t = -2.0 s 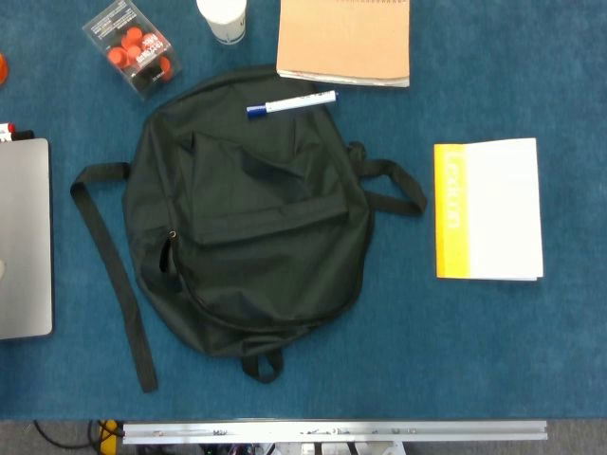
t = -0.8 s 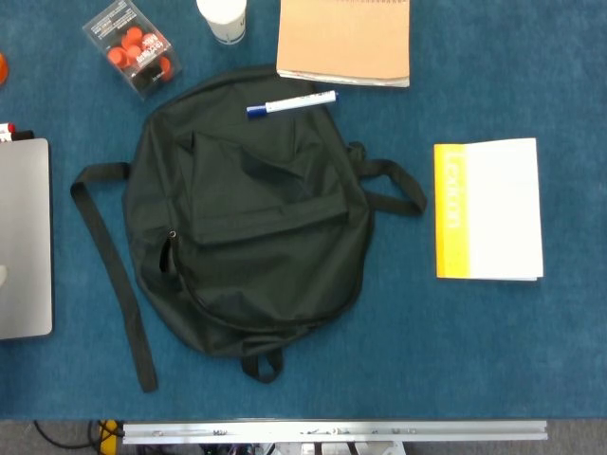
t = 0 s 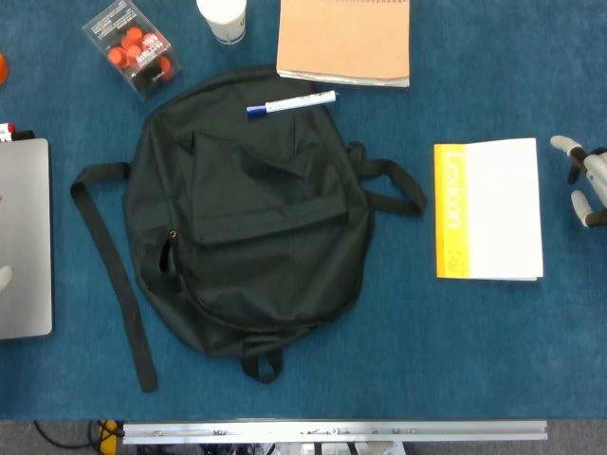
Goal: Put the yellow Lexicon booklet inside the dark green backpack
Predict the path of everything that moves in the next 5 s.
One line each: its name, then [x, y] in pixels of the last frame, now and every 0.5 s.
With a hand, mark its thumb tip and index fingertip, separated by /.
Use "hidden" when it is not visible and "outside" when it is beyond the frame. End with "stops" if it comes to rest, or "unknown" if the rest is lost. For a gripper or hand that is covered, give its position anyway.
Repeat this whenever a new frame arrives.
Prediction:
yellow and white Lexicon booklet: [488, 209] [488, 209] [460, 225] [459, 226] [459, 226] [459, 226] [459, 226] [461, 224] [469, 209] [479, 191] [479, 191]
right robot hand: [577, 195]/[554, 140] [553, 190]/[532, 138] [497, 190]/[470, 138] [538, 182]/[511, 118] [492, 265]/[454, 183] [461, 333]/[407, 265] [460, 348]/[404, 286] [458, 346]/[401, 288] [484, 322]/[432, 262] [520, 287]/[476, 221] [519, 273]/[478, 204]

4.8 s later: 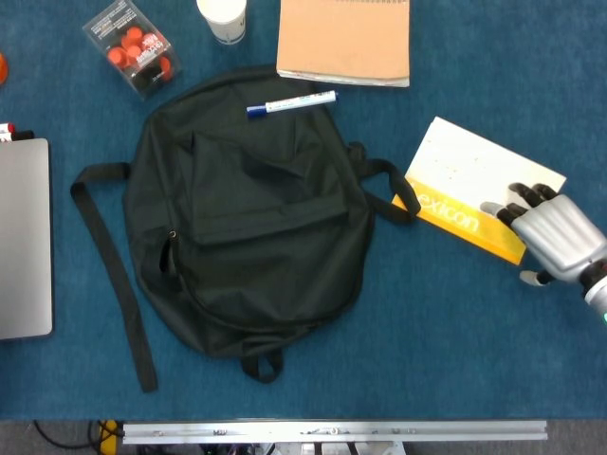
yellow and white Lexicon booklet: [479, 191] [479, 191] [478, 191] [479, 186] [480, 178] [481, 173] [477, 173] [475, 173] [474, 160] [472, 144] [472, 132]
right robot hand: [524, 276]/[484, 207] [511, 269]/[469, 199] [505, 268]/[461, 199] [513, 258]/[471, 189] [532, 233]/[492, 158] [537, 231]/[504, 152] [523, 237]/[493, 161] [518, 233]/[488, 158] [515, 215]/[487, 154] [512, 193]/[488, 151] [518, 172]/[500, 150]

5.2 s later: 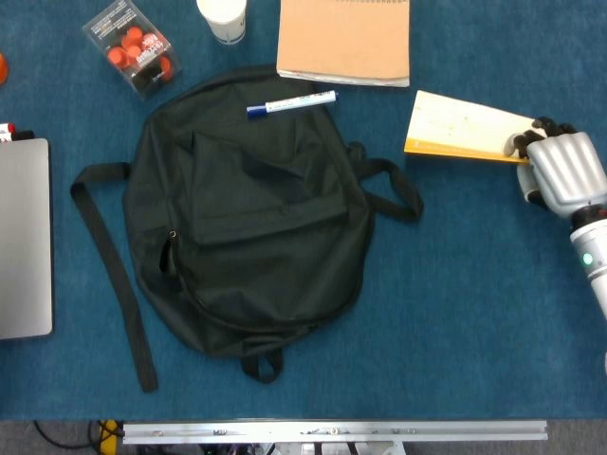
yellow and white Lexicon booklet: [472, 130] [478, 131] [478, 134] [490, 127] [499, 116] [527, 82] [553, 67] [562, 67] [571, 69] [577, 68] [583, 66]
left robot hand: outside outside outside [9, 282]/[9, 207] [33, 287]/[49, 214] [86, 309]/[130, 251] [150, 318]/[205, 276] [175, 312]/[230, 276] [193, 301]/[245, 263] [206, 297]/[240, 274] [220, 293]/[240, 282]
right robot hand: [522, 167]/[506, 152] [521, 173]/[518, 159] [523, 174]/[523, 163] [535, 165]/[535, 154] [551, 153]/[552, 142] [592, 126]/[594, 113] outside outside outside outside outside

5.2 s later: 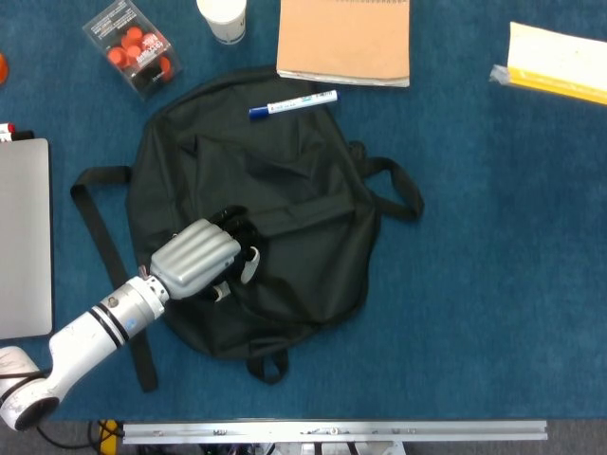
yellow and white Lexicon booklet: [585, 65] [536, 103] [448, 155] [354, 209] [269, 257] [247, 261] [244, 243] [249, 251] [261, 260] [258, 239] [251, 244]
dark green backpack: [252, 214] [252, 215] [249, 214] [247, 213] [245, 211] [239, 209] [226, 207] stops
white marker with blue cap: [294, 104] [293, 104] [291, 103] [289, 97] [287, 89] [286, 86] [284, 83] stops
left robot hand: [227, 290]/[245, 280] [222, 246]/[230, 231] [202, 188]/[199, 162] [190, 161]/[181, 128] [186, 151]/[176, 118] [173, 147]/[163, 116] [156, 142]/[145, 111] [152, 147]/[143, 118] [152, 156]/[147, 131] [151, 166]/[151, 148] [149, 170]/[152, 153]
right robot hand: outside [586, 171]/[589, 156] [533, 199]/[536, 184] [441, 238]/[443, 224] [352, 271]/[351, 257] [315, 271]/[311, 259] [307, 257]/[300, 245] [309, 268]/[298, 255] [316, 274]/[303, 259] [322, 243]/[312, 226] [308, 263]/[296, 247]

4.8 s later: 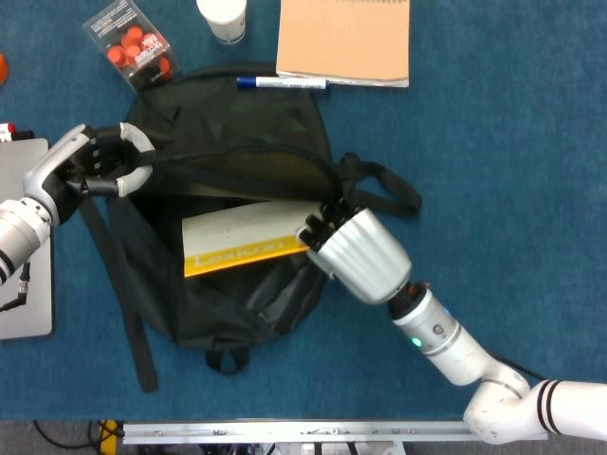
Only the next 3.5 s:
yellow and white Lexicon booklet: [250, 237] [251, 255] [254, 226] [246, 220] [247, 223] hidden hidden hidden
white marker with blue cap: [283, 82] [283, 82] [283, 82] [283, 82] [283, 84] [285, 94] [285, 96] [285, 102]
left robot hand: [149, 168]/[151, 151] [149, 173]/[153, 156] [146, 180]/[152, 164] [146, 180]/[152, 164] [149, 182]/[158, 164] [152, 205]/[166, 138] [110, 203]/[125, 137] [54, 193]/[65, 134]
right robot hand: [310, 253]/[300, 236] [305, 277]/[289, 263] [303, 248]/[288, 231] [291, 243]/[275, 224] [303, 246]/[269, 216] [358, 277]/[314, 236] [475, 242]/[446, 194] [591, 204]/[589, 180]

